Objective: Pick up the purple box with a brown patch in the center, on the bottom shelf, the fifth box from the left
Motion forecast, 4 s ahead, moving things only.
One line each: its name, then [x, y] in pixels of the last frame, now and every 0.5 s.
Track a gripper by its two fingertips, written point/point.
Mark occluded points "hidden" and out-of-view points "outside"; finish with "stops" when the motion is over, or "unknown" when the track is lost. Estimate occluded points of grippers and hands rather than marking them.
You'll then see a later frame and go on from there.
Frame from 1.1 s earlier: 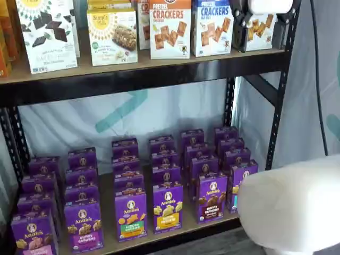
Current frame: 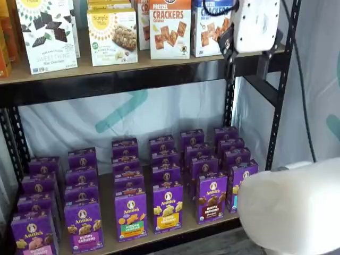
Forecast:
white gripper with black fingers: [229, 81]/[261, 79] [221, 114]/[251, 113] [217, 142]/[244, 140] [214, 167]/[239, 164] [207, 185]/[231, 181] [198, 193]/[223, 188] [197, 191]/[220, 187] [200, 186]/[222, 182] [202, 181]/[224, 177]

